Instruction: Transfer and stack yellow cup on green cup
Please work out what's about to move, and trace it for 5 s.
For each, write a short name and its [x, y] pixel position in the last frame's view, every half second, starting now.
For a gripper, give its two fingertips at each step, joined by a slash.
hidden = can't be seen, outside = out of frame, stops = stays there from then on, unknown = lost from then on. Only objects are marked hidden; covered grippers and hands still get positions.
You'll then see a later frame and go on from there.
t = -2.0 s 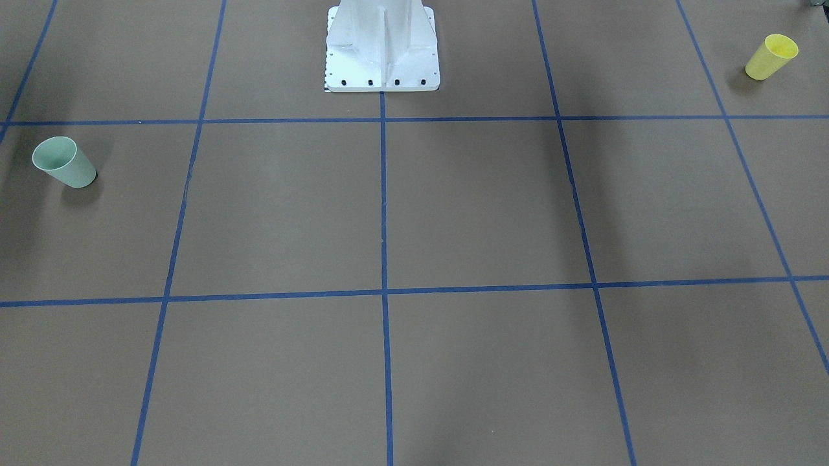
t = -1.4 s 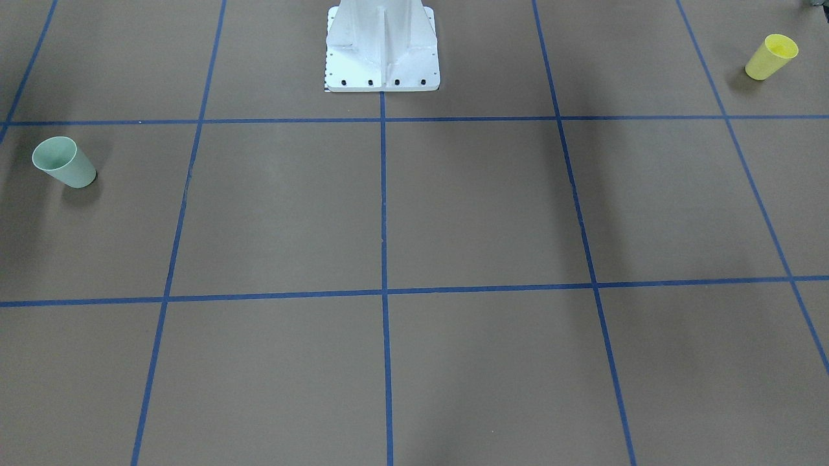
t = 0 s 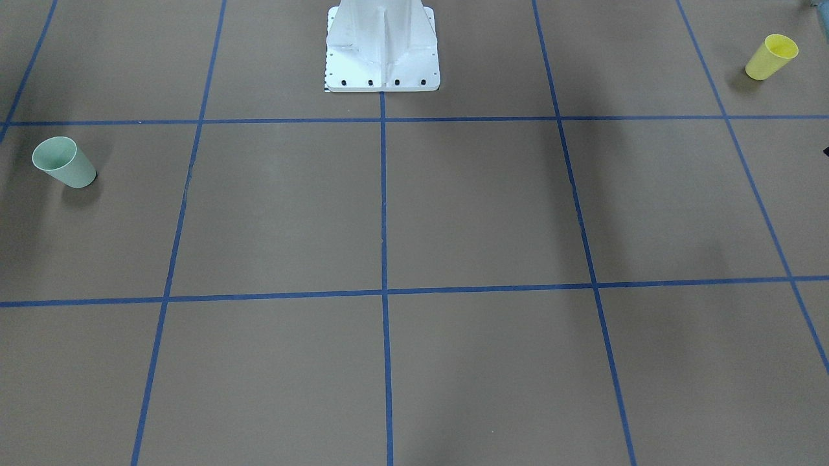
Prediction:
yellow cup: [771, 57] [771, 57] [771, 57] [771, 57] [771, 57] [771, 57] [771, 57] [771, 57] [771, 57] [771, 57] [788, 53]
robot's left gripper: outside/[823, 158] [782, 170]/[763, 202] [799, 132]/[792, 168] [792, 87]/[801, 123] [751, 62]/[768, 94] [741, 54]/[761, 82] [745, 47]/[765, 74] [747, 48]/[766, 74] [753, 50]/[771, 77] [755, 51]/[773, 78] [761, 51]/[775, 71]

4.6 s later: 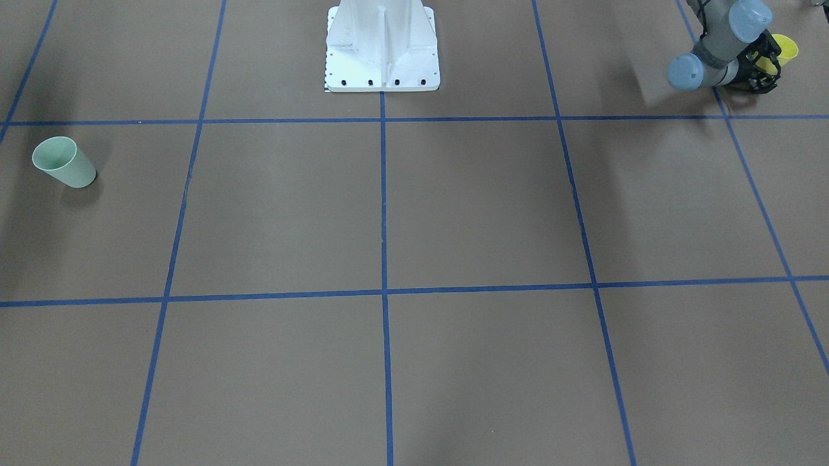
yellow cup: [771, 57] [795, 52] [818, 48] [812, 111] [806, 173] [800, 235] [670, 237] [532, 235] [429, 213] [378, 163] [359, 147]
robot's left gripper: [755, 51]/[773, 77] [767, 48]/[780, 69] [809, 37]/[818, 60] outside outside [808, 228]/[790, 253] [667, 300]/[632, 312] [510, 283]/[475, 272] [428, 225]/[403, 200] [379, 177]/[359, 150] [367, 168]/[348, 143]
robot's right gripper: outside outside outside outside outside outside outside [8, 178]/outside [119, 193]/[66, 225] [186, 189]/[136, 220] [267, 168]/[219, 195]

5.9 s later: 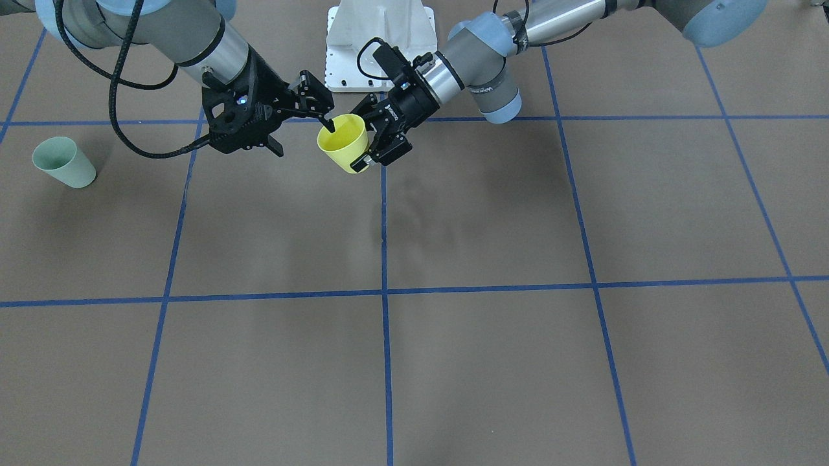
yellow cup: [345, 144] [344, 144] [344, 145] [343, 145] [340, 143] [334, 139] [328, 135] [314, 131] [298, 127] [263, 125] [181, 128]
robot's left gripper: [352, 166]/[340, 144] [354, 175]/[339, 152] [352, 173]/[336, 148] [351, 170]/[335, 145] [345, 167]/[330, 142] [339, 163]/[325, 139] [335, 160]/[321, 135] [332, 157]/[318, 133] [323, 153]/[308, 127] [329, 156]/[309, 122] [326, 153]/[305, 119]
robot's right gripper: [335, 131]/[288, 155] [342, 135]/[295, 157] [345, 138]/[299, 159] [336, 135]/[292, 155] [338, 131]/[296, 151] [338, 134]/[298, 152] [334, 139]/[308, 150] [324, 145]/[319, 147] [312, 143]/[309, 144] [262, 141]/[260, 142] [153, 150]/[151, 151]

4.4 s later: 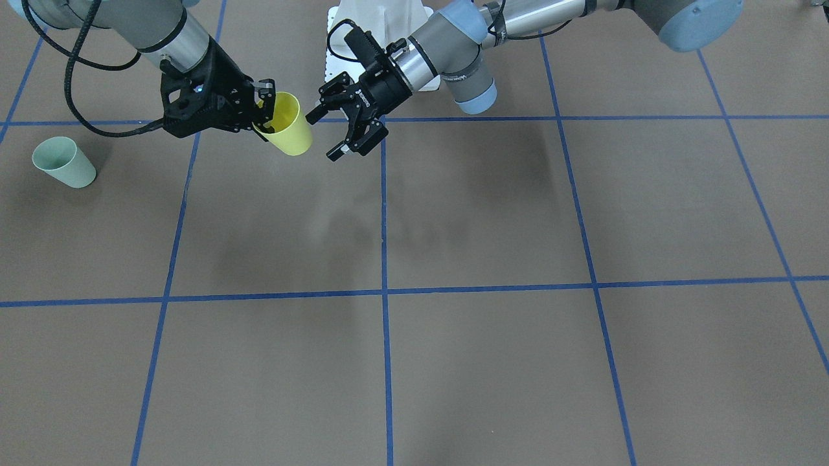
yellow cup: [286, 124] [204, 127] [122, 130] [40, 133] [33, 133] [34, 133] [35, 135] [36, 136] [38, 138] [39, 141] [45, 145]
robot's left gripper: [329, 156]/[309, 122] [327, 154]/[306, 119] [340, 167]/[312, 131] [388, 205]/[350, 175] [408, 215]/[368, 187] [409, 216]/[369, 188] [408, 215]/[368, 187] stops
robot's right gripper: [278, 140]/[275, 141] [189, 147]/[187, 147] [79, 147]/[77, 147] [44, 140]/[42, 140] [44, 147]/[43, 147] [50, 140]/[49, 140] [54, 141]/[52, 140] [57, 143]/[55, 143] [59, 145]/[57, 144] [60, 148]/[58, 147] [66, 149]/[52, 146]

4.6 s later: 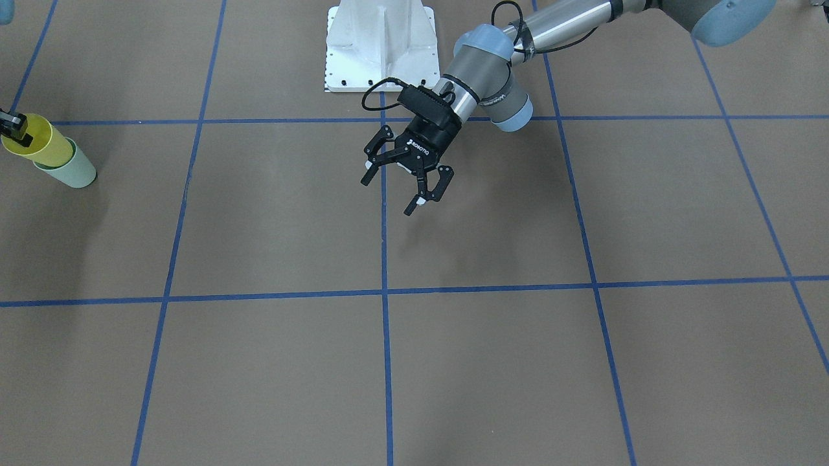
yellow cup: [39, 141] [47, 147] [55, 153] stops
robot's left gripper: [406, 213]/[366, 185] [403, 211]/[363, 183] [446, 243]/[404, 220] [595, 308]/[545, 297] [734, 275]/[678, 268] outside/[801, 181] outside outside outside outside outside
robot's right gripper: [60, 148]/[58, 147] [68, 149]/[49, 145] [74, 154]/[34, 148] [62, 175]/[20, 169] [50, 197]/[7, 191] outside outside outside outside outside outside

